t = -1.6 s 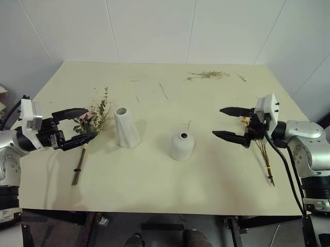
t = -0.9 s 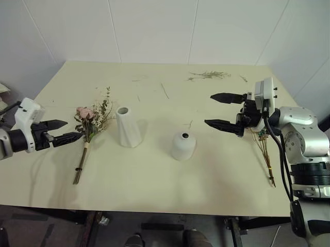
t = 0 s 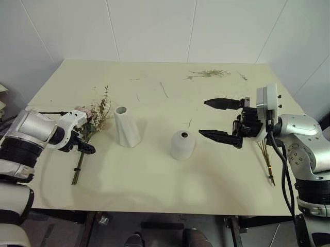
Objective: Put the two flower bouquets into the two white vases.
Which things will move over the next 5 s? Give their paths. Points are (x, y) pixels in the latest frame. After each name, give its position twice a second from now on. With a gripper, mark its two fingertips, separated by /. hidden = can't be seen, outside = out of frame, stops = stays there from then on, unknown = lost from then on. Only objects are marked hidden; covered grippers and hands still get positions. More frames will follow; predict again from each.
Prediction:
pink and white flower bouquet: (91, 129) (94, 128) (89, 112) (61, 41) (60, 4) (75, 20) (89, 35) (97, 55) (100, 84) stops
left gripper: (92, 150)/(95, 151) (90, 149)/(93, 150) (86, 137)/(88, 138) (77, 81)/(79, 82) (85, 33)/(87, 35) (99, 52)/(101, 54) (113, 70)/(115, 72) (118, 85)/(123, 89) (112, 98)/(126, 109) (110, 109)/(119, 130) (119, 128)/(119, 152)
right gripper: (203, 103)/(199, 131) (202, 109)/(200, 139) (201, 113)/(200, 145) (198, 112)/(198, 142) (200, 114)/(198, 139) (201, 115)/(198, 139) (203, 115)/(198, 139) (203, 115)/(197, 138) (204, 114)/(196, 137) (238, 119)/(226, 137) (281, 125)/(262, 135)

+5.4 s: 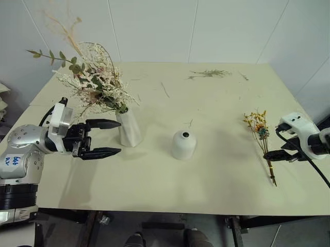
yellow and orange flower bouquet: (261, 140) (264, 140) (252, 134) (237, 56) (207, 63) (206, 65) (209, 64) (205, 74) (199, 83) (193, 93) (200, 102)
left gripper: (122, 124)/(122, 150) (121, 126)/(123, 153) (121, 121)/(123, 149) (113, 112)/(119, 137) (114, 113)/(123, 134) (119, 115)/(126, 137) (121, 115)/(127, 136) (121, 115)/(127, 136) (121, 114)/(127, 136) (121, 114)/(127, 136) (118, 116)/(125, 138)
right gripper: (276, 148)/(263, 156) (266, 159)/(263, 162) (255, 151)/(254, 153) (214, 94)/(212, 96) (186, 97)/(183, 99) (184, 101)/(182, 103) (186, 100)/(184, 102) (186, 107)/(183, 109) (184, 115)/(181, 117) (181, 122)/(179, 125) (206, 119)/(197, 132)

